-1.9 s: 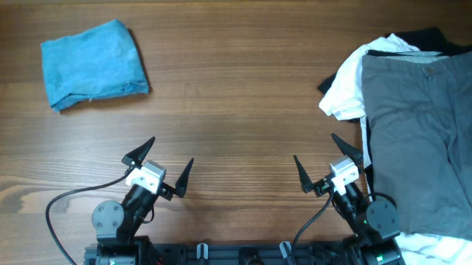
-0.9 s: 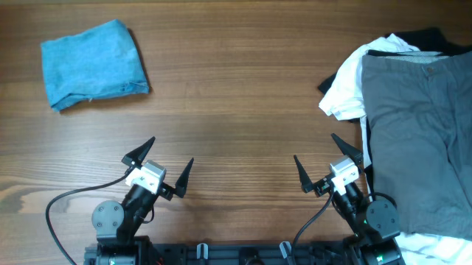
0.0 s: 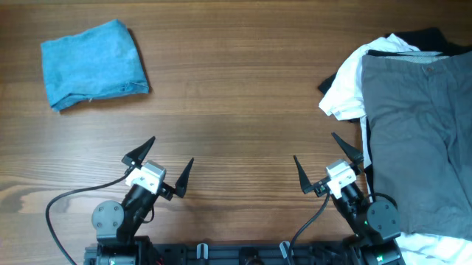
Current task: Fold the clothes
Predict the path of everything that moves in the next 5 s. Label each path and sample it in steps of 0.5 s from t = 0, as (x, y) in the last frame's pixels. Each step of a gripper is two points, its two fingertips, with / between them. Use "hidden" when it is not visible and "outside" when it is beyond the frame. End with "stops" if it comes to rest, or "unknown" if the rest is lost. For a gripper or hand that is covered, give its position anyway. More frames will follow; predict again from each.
gray shorts: (422, 144) (422, 144) (422, 144) (422, 144) (422, 144) (423, 144) (426, 145) (415, 144) (302, 138) (232, 133) (227, 129)
robot's left gripper: (156, 138)/(191, 158) (142, 131)/(182, 150) (138, 93)/(175, 98) (144, 99)/(180, 101) (148, 101)/(182, 102) (148, 101)/(182, 101) (149, 102)/(182, 103) (148, 103)/(182, 103) (74, 102)/(128, 100) (173, 74)/(174, 74) (186, 75)/(188, 75)
robot's right gripper: (295, 157)/(332, 135) (313, 149)/(355, 132) (278, 123)/(312, 107) (359, 76)/(387, 91) (360, 74)/(386, 79) (378, 79)/(378, 79) (405, 67)/(406, 68) (388, 44)/(388, 44) (170, 135)/(199, 103) (287, 62)/(320, 63) (286, 79)/(308, 83)

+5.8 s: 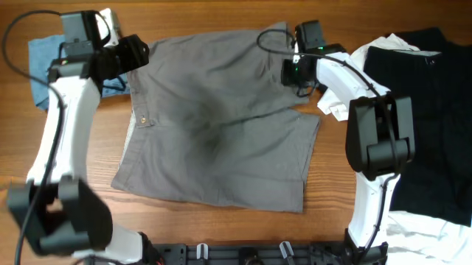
gray shorts: (219, 121) (218, 121) (224, 116) (237, 107) (238, 107) (238, 107) (236, 102) (241, 103) (231, 101) stops
robot's left gripper: (127, 56)/(149, 48) (106, 110)/(143, 94) (106, 125)/(143, 108) (112, 152)/(149, 136) (142, 175)/(150, 168) (149, 165)/(149, 165) (140, 171)/(140, 171) (116, 161)/(116, 161) (116, 129)/(116, 129) (111, 127)/(138, 105) (118, 136)/(135, 124)
robot's right gripper: (291, 75)/(294, 76) (312, 62)/(332, 66) (298, 91)/(300, 91) (321, 66)/(338, 70) (320, 104)/(342, 113) (319, 176)/(334, 185) (328, 161)/(329, 161) (357, 103)/(358, 103) (309, 33)/(309, 33) (296, 37)/(321, 44) (308, 76)/(328, 85)

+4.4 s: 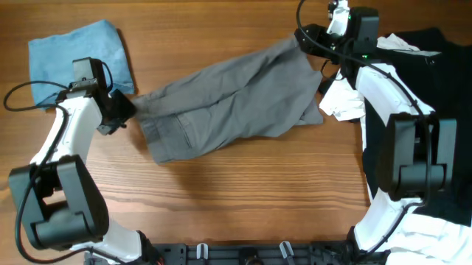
gray shorts: (231, 102) (231, 103) (231, 103) (231, 103) (232, 102) (233, 100) (229, 100) (222, 108) (210, 115) (216, 112) (232, 108)
robot's left gripper: (118, 121)/(132, 109) (114, 140)/(136, 125) (154, 126)/(154, 126) (131, 124)/(134, 121) (142, 117)/(148, 112) (187, 99)/(189, 99) (151, 79)/(161, 73) (149, 145)/(169, 133) (134, 152)/(135, 151) (140, 100)/(141, 99) (234, 99)/(239, 99)
robot's right gripper: (296, 31)/(312, 34) (306, 70)/(330, 77) (308, 76)/(328, 84) (297, 60)/(300, 60) (268, 18)/(268, 18) (279, 64)/(281, 64) (291, 117)/(294, 118) (292, 119)/(296, 120) (299, 114)/(300, 115) (298, 126)/(298, 126) (298, 126)/(298, 126)

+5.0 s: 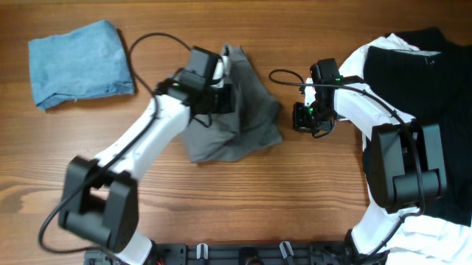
gray shorts: (232, 108) (231, 108) (234, 108) (247, 109) (245, 107) (237, 96) (239, 90) (231, 86) (164, 73) (76, 51) (101, 17)
robot's left gripper: (230, 100)/(233, 100) (193, 94)/(212, 90) (196, 131)/(211, 127) (202, 84)/(213, 82) (217, 153)/(217, 153) (161, 72)/(172, 65) (203, 123)/(224, 104) (227, 99)/(228, 98) (119, 15)/(120, 14) (63, 56)/(63, 56) outside
robot's right gripper: (298, 126)/(298, 126) (276, 116)/(292, 114) (269, 121)/(269, 121) (281, 116)/(298, 121) (287, 99)/(305, 104) (257, 93)/(259, 94) (270, 97)/(270, 97) (270, 101)/(271, 102) (276, 89)/(278, 90) (279, 104)/(281, 105) (280, 109)/(283, 110)

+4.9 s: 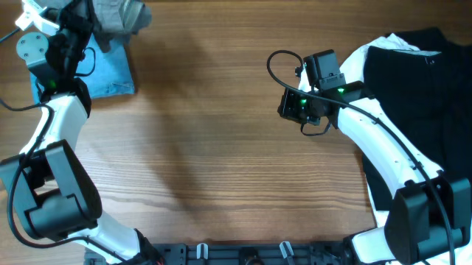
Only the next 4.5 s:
gray shorts: (103, 11) (83, 57) (79, 66) (79, 70) stops
robot's left gripper: outside (63, 55)/(65, 41) (34, 74)/(35, 70) (85, 73)/(98, 59) (67, 86)/(111, 76) (66, 97)/(111, 87) (67, 98)/(111, 87) (67, 98)/(111, 87) (83, 88)/(132, 87) (103, 132)/(144, 133)
robot's right gripper: (280, 108)/(282, 108) (281, 112)/(284, 113) (279, 110)/(284, 112) (279, 108)/(284, 110) (325, 106)/(373, 91) (328, 124)/(378, 107) (313, 149)/(354, 135) (307, 148)/(345, 135) stops

